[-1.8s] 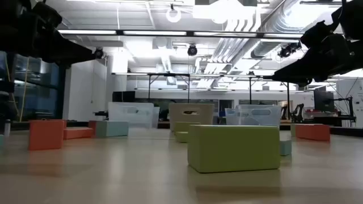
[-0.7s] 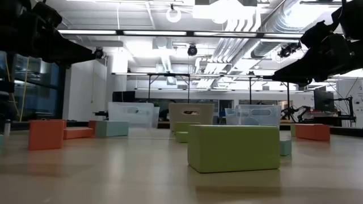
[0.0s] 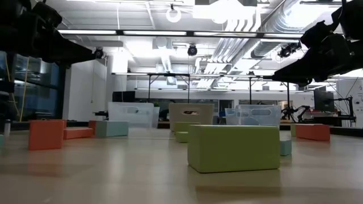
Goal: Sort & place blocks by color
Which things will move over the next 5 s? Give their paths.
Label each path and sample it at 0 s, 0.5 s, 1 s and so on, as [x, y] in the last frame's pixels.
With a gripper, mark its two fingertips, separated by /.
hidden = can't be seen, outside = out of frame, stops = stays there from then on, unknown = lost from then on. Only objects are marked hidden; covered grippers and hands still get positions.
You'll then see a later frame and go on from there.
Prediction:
robot's right gripper: [274, 76]/[271, 79] [274, 76]/[271, 79] [274, 76]/[271, 79] [274, 76]/[271, 79] [274, 76]/[271, 79] [274, 76]/[271, 79] [274, 76]/[271, 79] [273, 75]/[271, 79] [273, 74]/[271, 78] [267, 52]/[266, 58] [270, 39]/[273, 49]

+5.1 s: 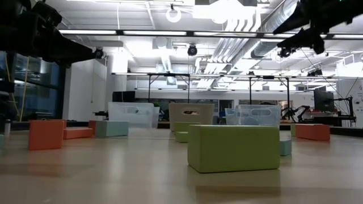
red rectangular block: [313, 133] [313, 133] [313, 133] [313, 133] [313, 133] [304, 129] [289, 122] [258, 101] [246, 90] [250, 99] [250, 113]
robot's right gripper: [272, 34]/[276, 46] [284, 48]/[295, 61] [291, 87]/[309, 92] [302, 112]/[321, 113] [304, 127]/[323, 125] [306, 139]/[319, 137] [298, 136]/[308, 134] [247, 102]/[253, 102] [242, 91]/[247, 90] [245, 101]/[250, 101] [246, 117]/[250, 117]

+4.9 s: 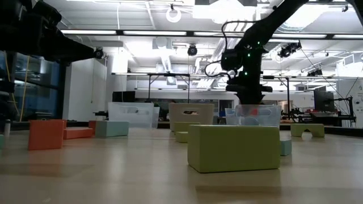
red rectangular block: [250, 111] [250, 122] [250, 124] stops
robot's left gripper: [96, 55]/[94, 53] [97, 56]/[95, 54] [97, 58]/[95, 55] [97, 57]/[96, 52] [99, 43]/[100, 34] [113, 49]/[119, 41] [125, 75]/[134, 68] [120, 104]/[133, 100] [115, 117]/[129, 113] [116, 124]/[130, 122] [115, 131]/[127, 129]
robot's right gripper: [246, 115]/[250, 115] [246, 117]/[251, 117] [242, 112]/[248, 111] [230, 83]/[236, 83] [229, 75]/[234, 75] stops

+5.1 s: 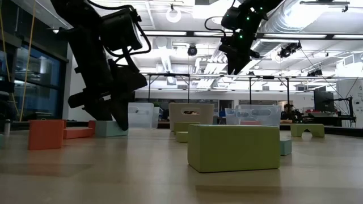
light blue block: [112, 129] [116, 128] [147, 94] [152, 86] [145, 92] [136, 100] [133, 110] [133, 119] [132, 122] stops
robot's left gripper: [116, 132]/[126, 131] [123, 131]/[128, 130] [157, 92]/[161, 91] [159, 84]/[163, 84] [144, 91]/[148, 91] [138, 100]/[141, 100] [137, 116]/[140, 116] [136, 119]/[140, 120] [134, 118]/[140, 120] [138, 94]/[144, 94] [131, 87]/[135, 88]
robot's right gripper: [229, 75]/[234, 75] [229, 75]/[234, 75] [229, 75]/[234, 75] [229, 75]/[234, 75] [227, 74]/[232, 74] [227, 74]/[232, 74] [227, 74]/[233, 75] [225, 74]/[230, 74] [231, 74]/[235, 75] [223, 67]/[227, 70] [209, 72]/[212, 75]

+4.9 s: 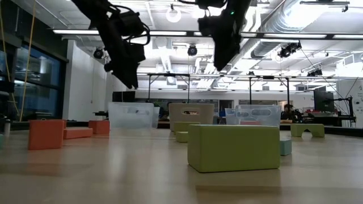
green block: [187, 129] [187, 129] [187, 129] [187, 129] [187, 129] [187, 114] [188, 97] [188, 79] [193, 98] hidden hidden
robot's left gripper: [131, 87]/[136, 87] [125, 90]/[129, 91] [124, 80]/[129, 81] stops
robot's right gripper: [215, 69]/[217, 72] [198, 83]/[200, 85] [187, 106]/[188, 106] [185, 119]/[187, 118] [187, 129]/[189, 128] [188, 129]/[188, 128] [188, 103]/[188, 103] [188, 79]/[189, 79] [192, 99]/[193, 99] [192, 117]/[193, 117] [192, 119]/[194, 118]

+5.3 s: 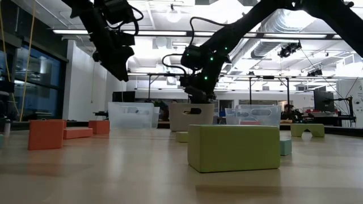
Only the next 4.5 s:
robot's left gripper: [122, 80]/[126, 81] [118, 80]/[123, 82] [106, 85]/[112, 84] [92, 94]/[98, 93] [75, 104]/[80, 105] [67, 106]/[72, 107] [56, 113]/[61, 116] [57, 115]/[63, 117] [56, 120]/[61, 123] [57, 122]/[59, 123]
robot's right gripper: [191, 119]/[194, 118] [184, 94]/[188, 94] [191, 84]/[195, 84] [198, 85]/[200, 85] [204, 86]/[206, 85] stops

